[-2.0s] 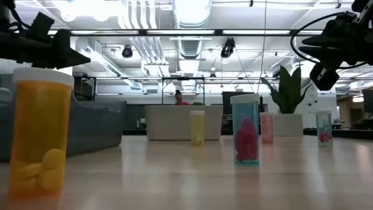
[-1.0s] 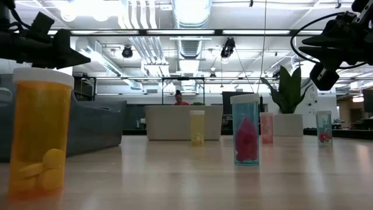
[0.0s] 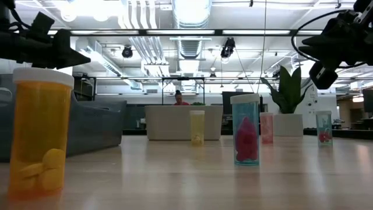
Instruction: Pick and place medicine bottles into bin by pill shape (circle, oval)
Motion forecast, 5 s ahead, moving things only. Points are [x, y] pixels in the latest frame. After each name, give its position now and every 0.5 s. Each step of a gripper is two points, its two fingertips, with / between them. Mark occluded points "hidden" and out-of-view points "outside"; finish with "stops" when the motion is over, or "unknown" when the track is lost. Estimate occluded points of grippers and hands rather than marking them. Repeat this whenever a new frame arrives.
robot's left gripper: [89, 61]/[89, 61] [89, 61]/[89, 61] [92, 59]/[92, 59] [96, 59]/[96, 59] [106, 55]/[106, 55] [132, 48]/[132, 48] [116, 69]/[116, 69] [106, 85]/[106, 85] [103, 100]/[108, 100] [103, 111]/[114, 112] [101, 115]/[112, 117]
robot's right gripper: [304, 54]/[302, 58] [304, 53]/[301, 57] [303, 42]/[300, 45] [302, 38]/[299, 41] [292, 41]/[290, 43] [291, 31]/[290, 33] [293, 16]/[292, 18] [291, 19]/[291, 20] stops

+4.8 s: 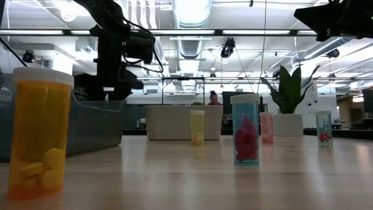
orange pill bottle: hidden hidden hidden hidden [121, 59] [101, 57] hidden hidden hidden hidden hidden
robot's left gripper: [101, 114]/[112, 116] [103, 116]/[112, 117] [106, 115]/[111, 116] [114, 87]/[119, 88] [117, 50]/[122, 48] [95, 47]/[101, 45] [65, 84]/[70, 85] [68, 101]/[73, 102] [67, 108]/[72, 110] [66, 108]/[72, 111] [67, 106]/[74, 108]

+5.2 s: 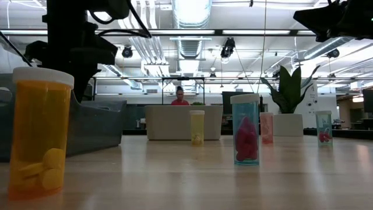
robot's left gripper: [66, 102]/[75, 105] [69, 81]/[79, 80] [143, 29]/[145, 15] [167, 0]/outside outside outside [135, 7]/[137, 6] outside stops
robot's right gripper: [291, 22]/[290, 23] [291, 23]/[290, 24] [291, 23]/[290, 24] [285, 33]/[284, 35] [277, 29]/[276, 31] [260, 20]/[260, 22] [228, 33]/[228, 35] [211, 60]/[211, 60] [228, 60]/[226, 62] [247, 38]/[242, 42] [249, 36]/[237, 50]

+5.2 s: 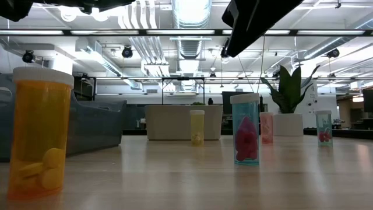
blue bottle with red pills: [245, 130] [245, 130] [245, 129] [244, 129] [217, 107] [189, 83] hidden hidden hidden hidden hidden
robot's right gripper: [253, 36]/[235, 54] [258, 98]/[237, 102] [250, 103]/[235, 105] [247, 103]/[238, 104] [226, 68]/[221, 72] [188, 49]/[189, 52] [173, 81]/[174, 82] [170, 103]/[171, 103] [172, 107]/[173, 108] [172, 102]/[173, 103] [185, 82]/[185, 84]

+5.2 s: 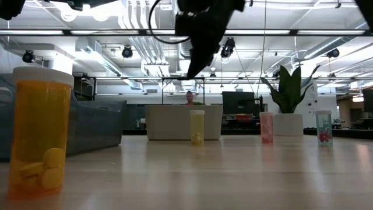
robot's right gripper: [194, 72]/[193, 75] [223, 54]/[222, 56] [241, 38]/[239, 39] [256, 13]/[254, 15] stops

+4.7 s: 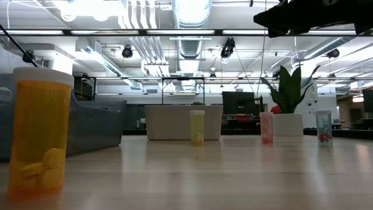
orange pill bottle: hidden hidden [94, 1] [117, 50] [101, 83] [100, 108] hidden hidden hidden hidden hidden
robot's left gripper: outside outside outside [109, 45]/[114, 39] [97, 74]/[101, 73] [97, 100]/[99, 102] [96, 105]/[97, 107] [95, 106]/[96, 108] [95, 107]/[98, 110] [97, 97]/[100, 98] [122, 67]/[124, 64]

